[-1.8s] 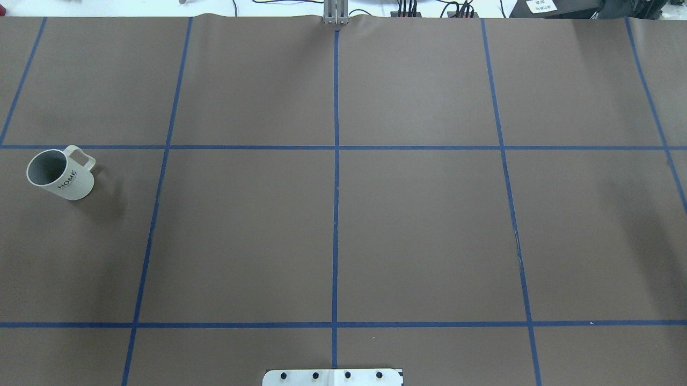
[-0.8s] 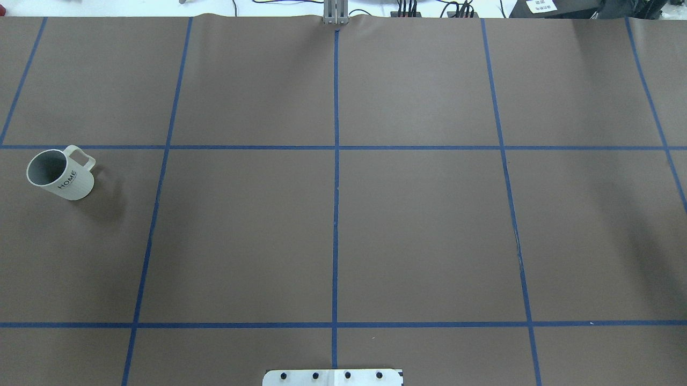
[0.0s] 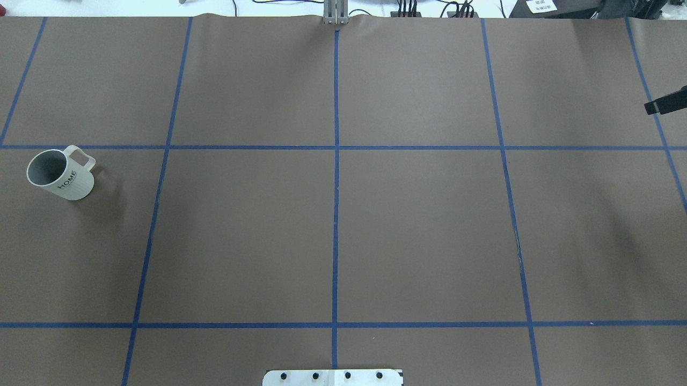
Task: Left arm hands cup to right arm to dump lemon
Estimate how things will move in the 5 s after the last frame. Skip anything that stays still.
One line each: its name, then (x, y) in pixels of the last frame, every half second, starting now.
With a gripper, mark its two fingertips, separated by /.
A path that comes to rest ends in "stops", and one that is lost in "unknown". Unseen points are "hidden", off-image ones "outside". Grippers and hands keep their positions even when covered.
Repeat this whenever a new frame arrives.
white mug: (62, 174) (62, 174) (62, 174) (63, 172) (68, 169) (87, 143) (141, 86) (197, 70) (252, 65) (306, 60) (324, 71)
robot's left gripper: outside outside/(19, 151) (12, 163)/(50, 167) (37, 166)/(43, 167) (46, 166)/(47, 166) (57, 142)/(59, 142) (112, 90)/(113, 90) (190, 58)/(191, 57) (250, 65)/(251, 64) (281, 72)/(282, 71) (304, 84)/(305, 82)
robot's right gripper: (644, 109)/(684, 93) (586, 116)/(624, 103) (579, 115)/(617, 102) (579, 115)/(618, 102) (576, 112)/(614, 98) (541, 101)/(574, 82) (474, 98)/(505, 73) (396, 97)/(426, 63) (349, 103)/(382, 69) (336, 113)/(369, 77) (335, 118)/(366, 81)

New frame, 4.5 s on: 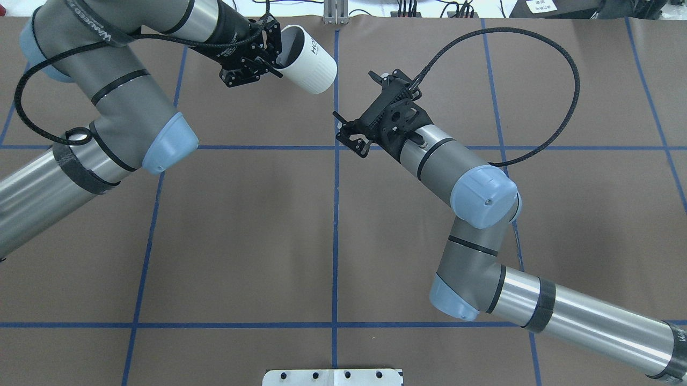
white mug: (306, 60) (324, 71) (340, 80) (348, 84) (352, 85) (353, 85) (356, 86) (359, 90) (363, 94) stops
robot's left gripper: (281, 72)/(282, 71) (304, 84)/(305, 82) (313, 93)/(314, 92) (322, 96)/(323, 95) (326, 97)/(328, 95) (328, 98)/(329, 96) (331, 101)/(332, 99) (331, 103)/(335, 99) (304, 108)/(330, 87) (268, 101)/(307, 71) (264, 102)/(303, 72)
robot's right gripper: (336, 113)/(369, 77) (335, 118)/(366, 81) (337, 112)/(370, 76) (338, 112)/(370, 75) (338, 112)/(370, 75) (340, 110)/(373, 73) (341, 109)/(374, 73) (341, 109)/(374, 73) (346, 108)/(375, 77) stops

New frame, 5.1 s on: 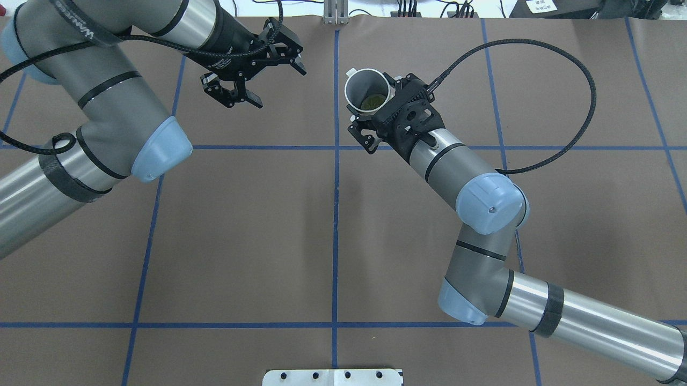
white mug: (368, 93) (379, 81) (416, 66) (483, 77) (547, 103) (610, 131) (673, 159) hidden hidden hidden hidden
robot's left gripper: (261, 102)/(300, 73) (208, 104)/(247, 86) (104, 105)/(142, 105) outside/(35, 107) outside outside outside outside outside outside outside
robot's right gripper: (351, 106)/(382, 78) (361, 88)/(396, 68) (400, 62)/(437, 51) (467, 66)/(506, 59) (545, 96)/(582, 91) (644, 134)/(672, 134) outside outside outside outside outside

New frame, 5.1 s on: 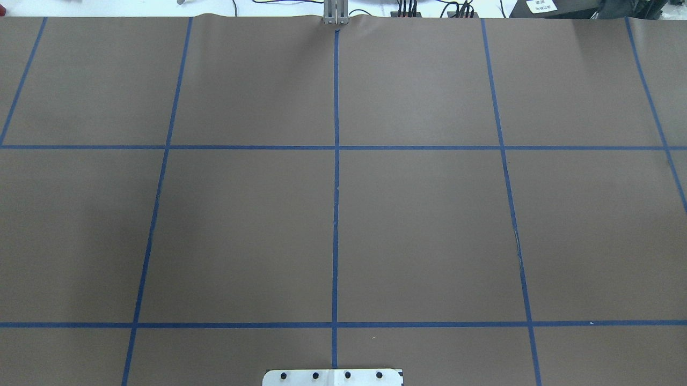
white mug: hidden hidden hidden hidden hidden hidden hidden hidden hidden (671, 109) (608, 75)
robot's right gripper: outside outside outside outside outside outside outside outside outside outside (603, 71)/(626, 48)

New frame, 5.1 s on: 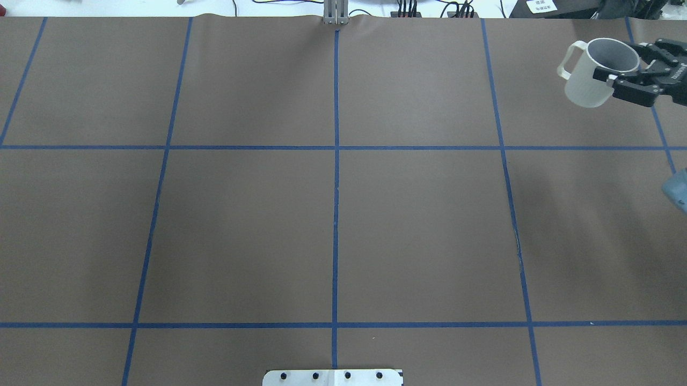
white mug: (598, 72) (509, 60) (453, 52) (409, 46) (377, 51) (350, 76) (336, 88) (333, 90) stops
robot's left gripper: outside (7, 32)/(44, 25) (107, 31)/(147, 14) (184, 30)/(228, 11) (238, 47)/(282, 28) (263, 63)/(305, 45) (278, 70)/(312, 56) (297, 82)/(316, 75) (299, 88)/(317, 81) (299, 89)/(316, 83) (303, 92)/(319, 86)
robot's right gripper: (589, 69)/(611, 47) (496, 62)/(520, 37) (427, 59)/(454, 35) (390, 55)/(420, 32) (359, 61)/(391, 38) (331, 86)/(364, 63) (318, 100)/(351, 77) (315, 101)/(348, 78) stops

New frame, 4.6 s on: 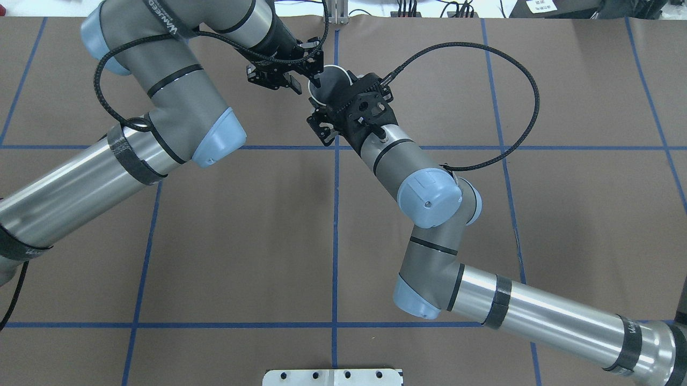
white mug: (331, 89) (331, 89) (331, 89) (334, 90) (333, 93) (334, 93) (328, 89) (308, 88) (269, 94) (189, 119) (106, 155)
robot's left gripper: (300, 89)/(317, 83) (304, 93)/(320, 88) (308, 96)/(318, 92) (312, 94)/(315, 93) (310, 94)/(313, 93) (309, 93)/(310, 92) (303, 88)/(305, 88) (284, 88)/(286, 87) (249, 91)/(251, 90) (169, 114)/(171, 113) (75, 151)/(77, 152)
robot's right gripper: (313, 100)/(346, 76) (312, 99)/(345, 76) (312, 100)/(345, 76) (312, 105)/(349, 78) (310, 124)/(348, 96) (315, 154)/(356, 125) (325, 151)/(370, 122) (350, 104)/(394, 78) (413, 63)/(456, 42) (495, 37)/(539, 20) (584, 11)/outside

